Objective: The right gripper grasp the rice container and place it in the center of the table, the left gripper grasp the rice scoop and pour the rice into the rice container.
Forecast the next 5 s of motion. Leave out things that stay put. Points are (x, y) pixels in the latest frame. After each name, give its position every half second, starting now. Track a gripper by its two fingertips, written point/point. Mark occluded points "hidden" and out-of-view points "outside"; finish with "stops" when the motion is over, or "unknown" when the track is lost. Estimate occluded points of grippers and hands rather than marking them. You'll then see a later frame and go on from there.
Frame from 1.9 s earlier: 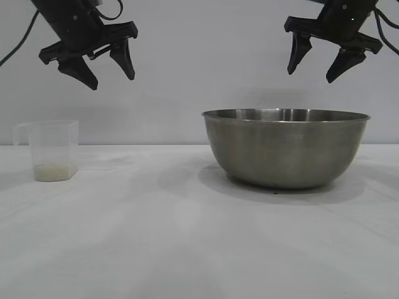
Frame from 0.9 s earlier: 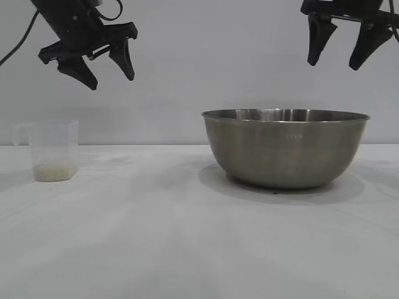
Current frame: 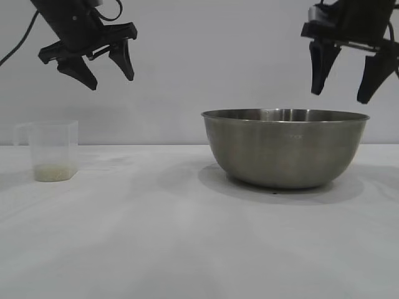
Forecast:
stainless steel bowl: (286, 148) (286, 148) (288, 148) (284, 146) (263, 147) (240, 149) (218, 150) (216, 151) stops
right gripper: (316, 94)/(362, 103) (318, 128)/(366, 137) (332, 154)/(357, 160) (338, 153)/(346, 155) (319, 152)/(327, 153) (300, 150)/(307, 152) (280, 148)/(287, 150) (260, 146)/(292, 155) (246, 131)/(299, 145) (286, 84)/(340, 93) (353, 52)/(388, 56)

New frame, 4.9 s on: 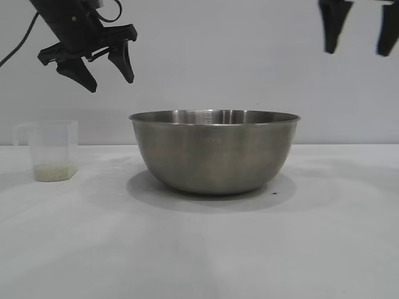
left gripper: (94, 92)/(132, 82) (93, 92)/(131, 83) (92, 92)/(130, 84) (92, 92)/(130, 84) (92, 92)/(130, 84) (90, 86)/(127, 80) (82, 77)/(119, 75) (69, 82)/(104, 84) (40, 55)/(67, 57) (11, 28)/(29, 30) outside
right gripper: (330, 52)/(383, 55) (398, 52)/(398, 56) outside outside outside outside outside outside outside outside outside

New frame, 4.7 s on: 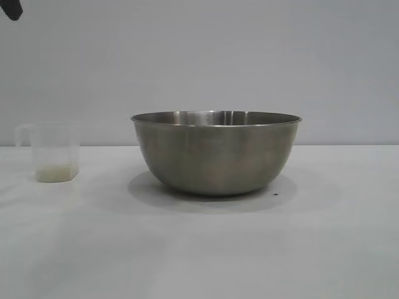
left gripper: (0, 19)/(15, 20) outside outside outside outside outside (0, 134)/(7, 127) (18, 137)/(16, 121) (14, 137)/(23, 122) (23, 139)/(34, 127) (34, 141)/(45, 131)

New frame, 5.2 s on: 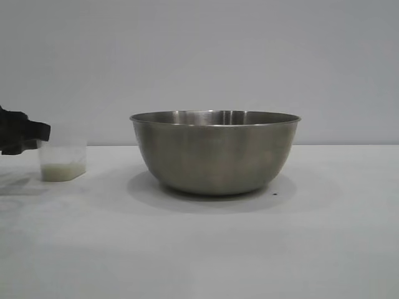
clear plastic measuring cup: (61, 151) (67, 151) (78, 138) (99, 104) (120, 71) (155, 54) (181, 56) (192, 63) (195, 65) (195, 63) (195, 59)
left gripper: (37, 142)/(49, 133) (52, 137)/(59, 132) (68, 122)/(71, 118) (85, 93)/(89, 84) (101, 64)/(107, 50) (143, 32)/(149, 24) (178, 25)/(182, 19) (197, 31)/(199, 24) (204, 35)/(206, 27) (209, 34)/(211, 27) (216, 32)/(217, 24)

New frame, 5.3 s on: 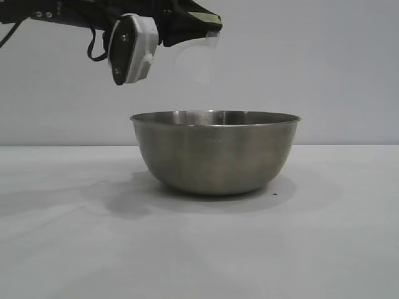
clear plastic measuring cup: (196, 57) (209, 46) (210, 38) (206, 31) (180, 32) (132, 64) (99, 104) (80, 150) (83, 150) stops
left gripper: (220, 30)/(221, 22) (234, 17)/(235, 10) (229, 8)/(231, 4) (216, 1)/(218, 0) (181, 10)/(183, 9) (128, 52)/(131, 48) (97, 89)/(100, 85) (84, 136)/(84, 131) (83, 146)/(65, 134) (56, 140)/(43, 123) (11, 125)/(19, 102)

